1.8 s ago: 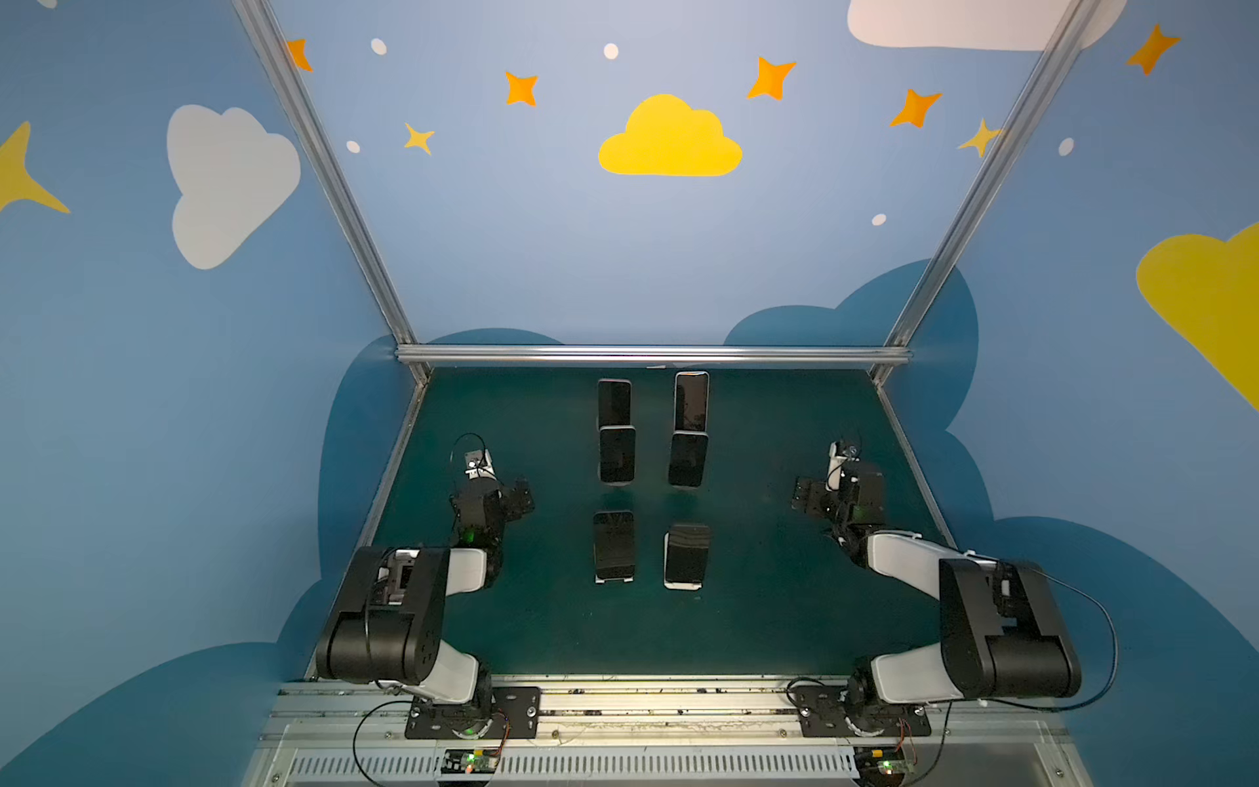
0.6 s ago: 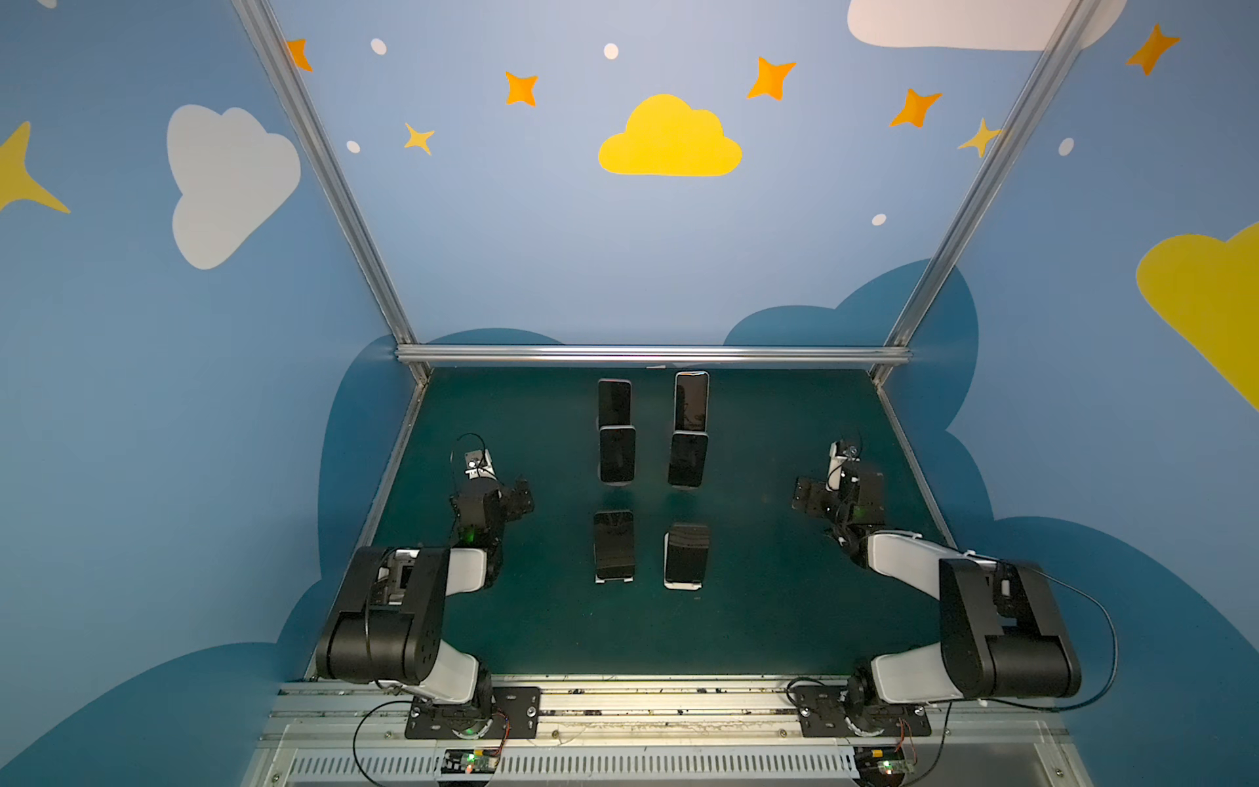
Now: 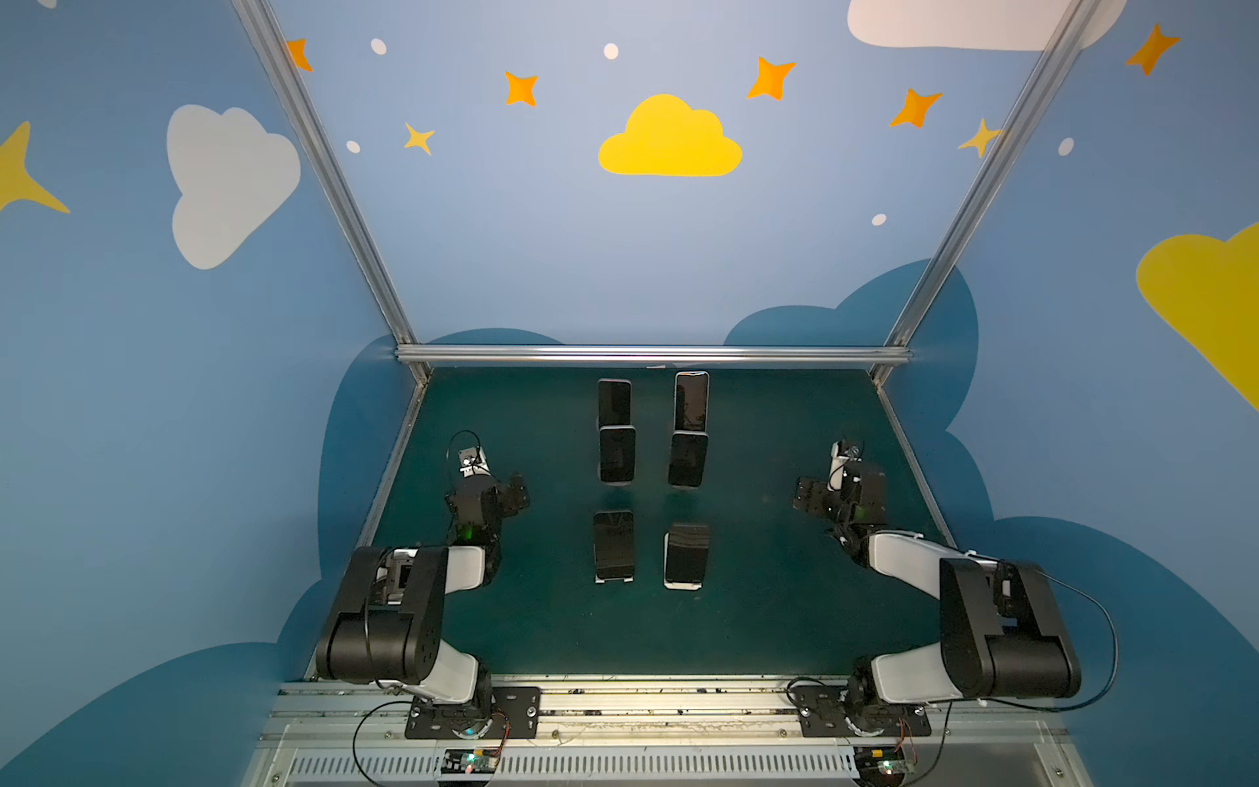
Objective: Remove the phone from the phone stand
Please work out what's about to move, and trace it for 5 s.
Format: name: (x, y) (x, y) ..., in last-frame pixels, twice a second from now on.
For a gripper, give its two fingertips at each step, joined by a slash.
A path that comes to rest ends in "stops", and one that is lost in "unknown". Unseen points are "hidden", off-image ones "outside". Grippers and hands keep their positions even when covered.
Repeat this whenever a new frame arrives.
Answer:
left gripper: (519, 474)/(494, 478) (504, 413)/(478, 419) (486, 395)/(464, 393) (513, 402)/(490, 400) (539, 410)/(515, 406) (561, 415)/(535, 411) stops
right gripper: (803, 478)/(828, 482) (809, 435)/(834, 439) (805, 421)/(828, 419) (758, 460)/(786, 458) (712, 500)/(744, 496) (673, 531)/(709, 528) (665, 531)/(706, 530) (663, 531)/(706, 531) (661, 536)/(708, 536) stops

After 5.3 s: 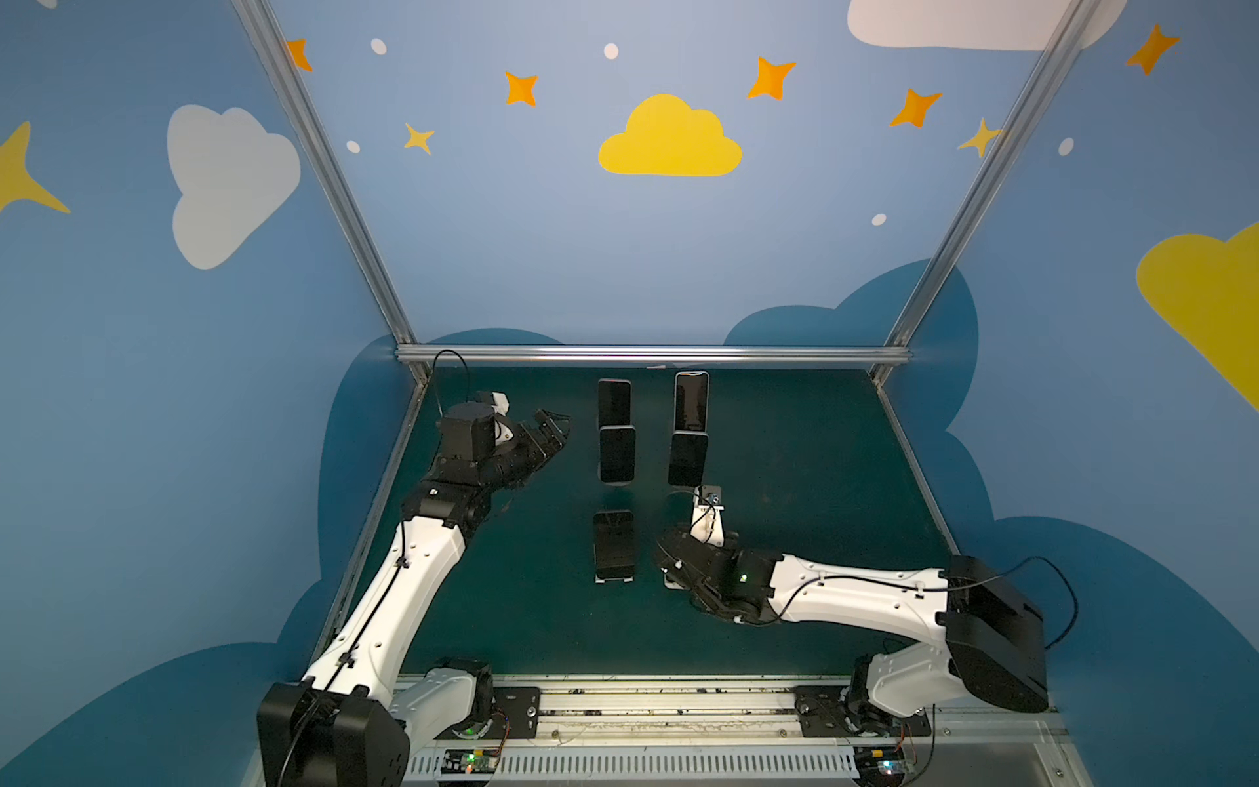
black smartphone: (687, 553) (702, 547) (717, 541) (732, 535) (754, 510) (776, 486) (775, 454) (773, 453) stops
right gripper: (665, 541)/(708, 543) (680, 535)/(723, 536) (695, 528)/(737, 530) (710, 521)/(751, 523) (735, 498)/(772, 500) (760, 474)/(793, 476) (759, 442)/(792, 444) (755, 439)/(791, 441) (750, 437)/(785, 437) stops

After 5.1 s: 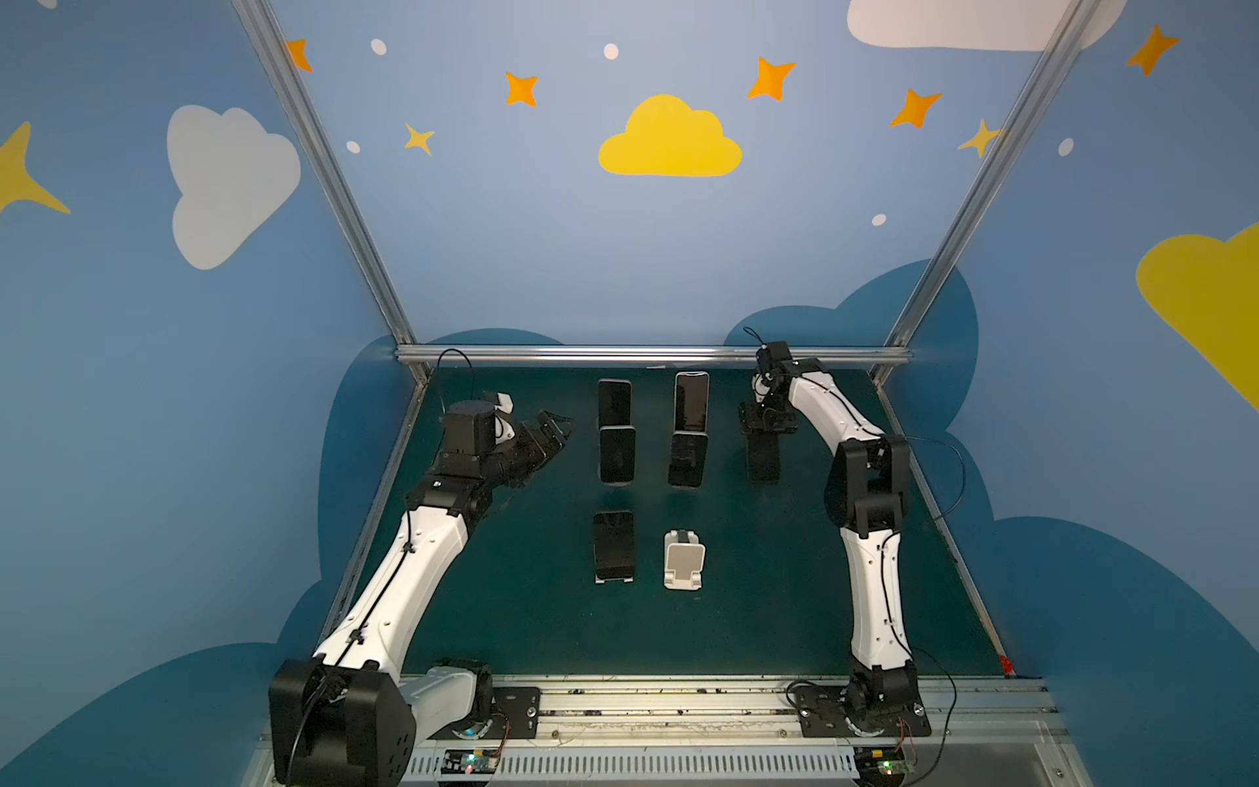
left gripper: (570, 419)/(545, 413) (570, 417)/(545, 413) (569, 415)/(543, 411) (567, 414)/(542, 411) (572, 415)/(546, 411) (591, 424)/(565, 418) (595, 428)/(570, 421) stops
right gripper: (746, 437)/(779, 437) (740, 449)/(773, 449) (740, 436)/(779, 436) (747, 422)/(786, 422) (749, 456)/(786, 456) (724, 526)/(760, 526) (676, 538)/(717, 540) (648, 547)/(688, 551) (654, 550)/(689, 554) (672, 543)/(703, 546) (721, 506)/(748, 508)

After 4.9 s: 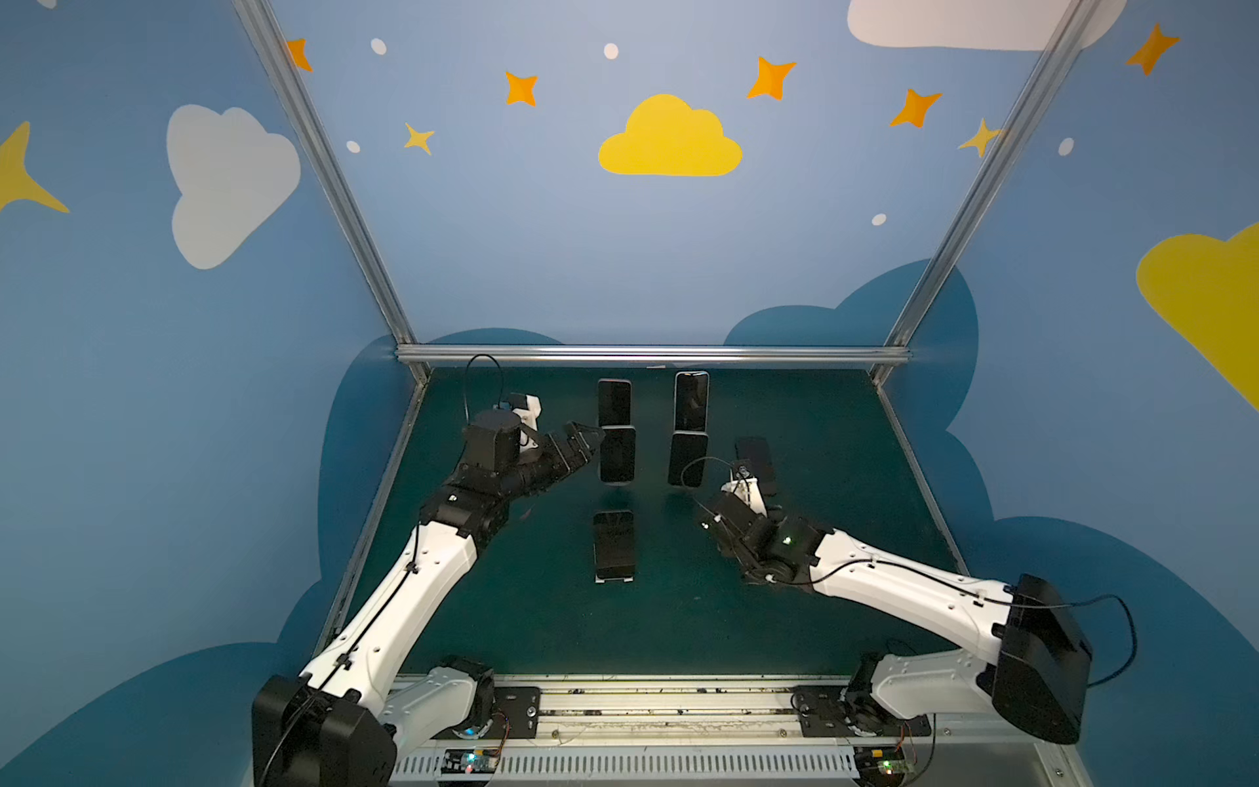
left gripper: (600, 431)/(574, 423) (606, 435)/(578, 425) (608, 435)/(580, 425) (610, 437)/(582, 427) (610, 437)/(582, 427) (601, 434)/(574, 424) (555, 428)/(532, 422) (544, 433)/(522, 431) (550, 433)/(526, 431) stops
right gripper: (704, 521)/(732, 523) (767, 462)/(793, 464) (780, 416)/(806, 418) (775, 411)/(801, 411) (774, 407)/(808, 407) (774, 390)/(810, 390) (709, 480)/(745, 478) (642, 520)/(682, 518) (592, 526)/(637, 522) (581, 527)/(630, 525) (577, 532)/(629, 531)

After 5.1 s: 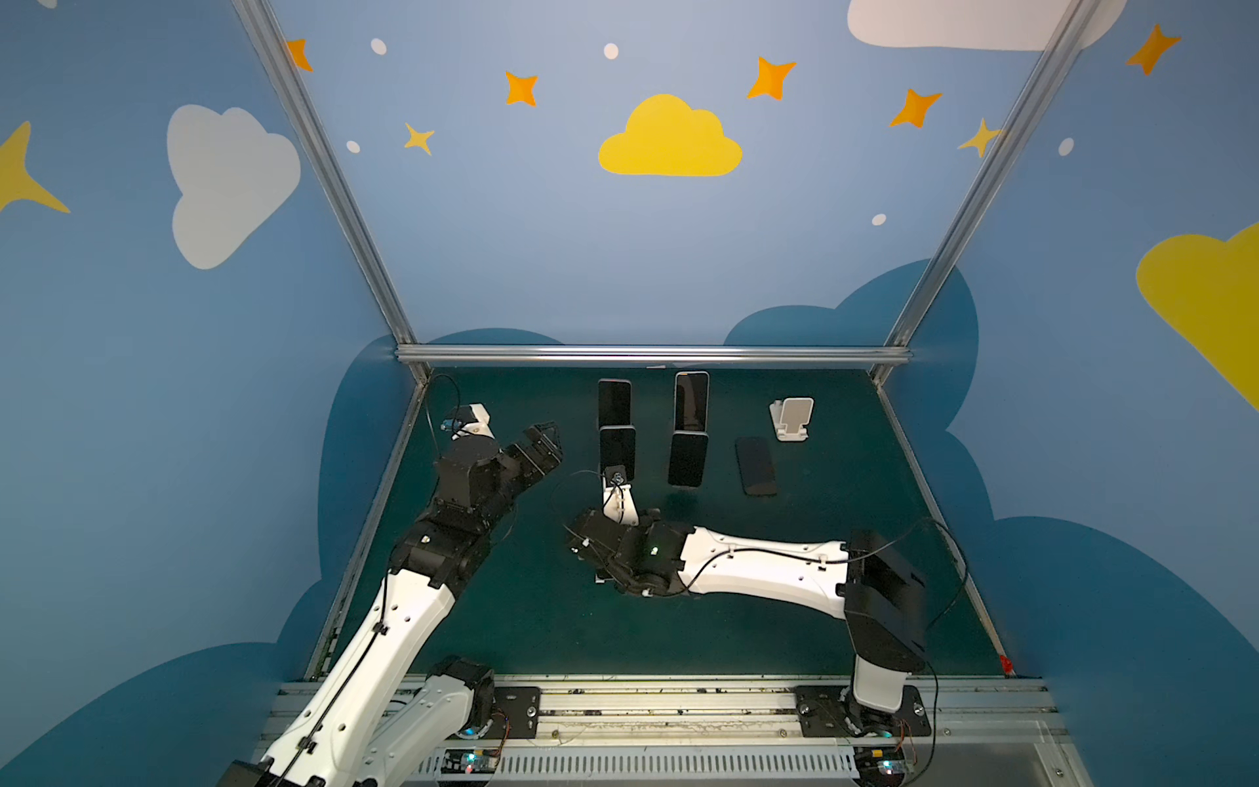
black smartphone: (614, 545) (614, 545) hidden hidden hidden hidden hidden hidden hidden (787, 528) (782, 532)
left gripper: (555, 431)/(531, 429) (556, 431)/(532, 429) (558, 431)/(534, 429) (559, 431)/(535, 429) (562, 431)/(538, 429) (575, 433)/(550, 430) (607, 444)/(578, 440) (634, 456)/(603, 452) (637, 459)/(606, 456) stops
right gripper: (576, 533)/(629, 533) (578, 537)/(629, 537) (581, 542)/(630, 542) (585, 542)/(632, 542) (592, 531)/(637, 531) (617, 527)/(661, 527) (685, 513)/(727, 513) (748, 505)/(788, 505) (757, 509)/(797, 510) stops

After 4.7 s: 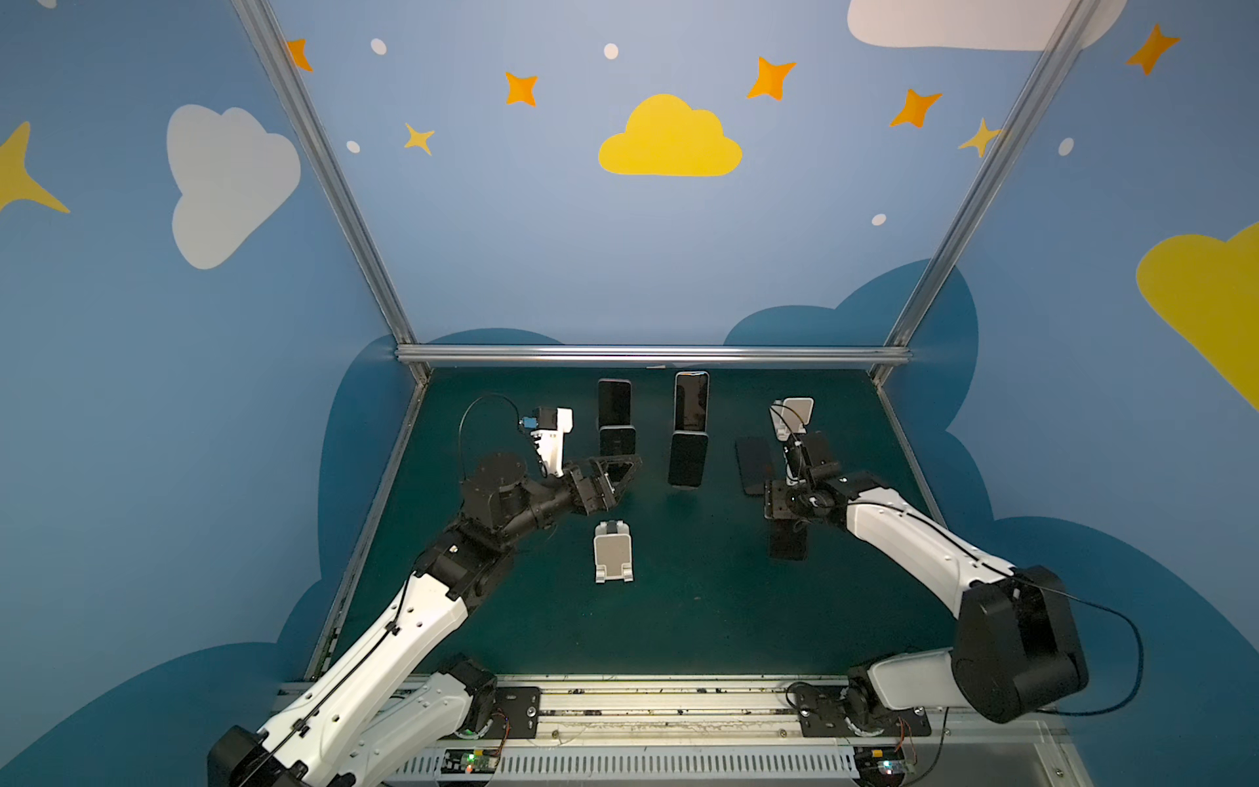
left gripper: (639, 462)/(608, 458) (643, 464)/(612, 460) (643, 464)/(612, 460) (643, 464)/(612, 460) (640, 463)/(609, 459) (633, 458)/(604, 454) (627, 458)/(598, 454) (595, 453)/(570, 453) (579, 460)/(553, 462) (629, 533)/(596, 531) (655, 547)/(610, 541)
right gripper: (767, 508)/(807, 510) (757, 517)/(799, 517) (755, 525)/(795, 525) (754, 527)/(793, 525) (751, 527)/(795, 525) (748, 524)/(799, 522) (745, 517)/(797, 515) (723, 512)/(768, 510) (718, 511)/(758, 510) (736, 514)/(775, 514) (742, 527)/(781, 527)

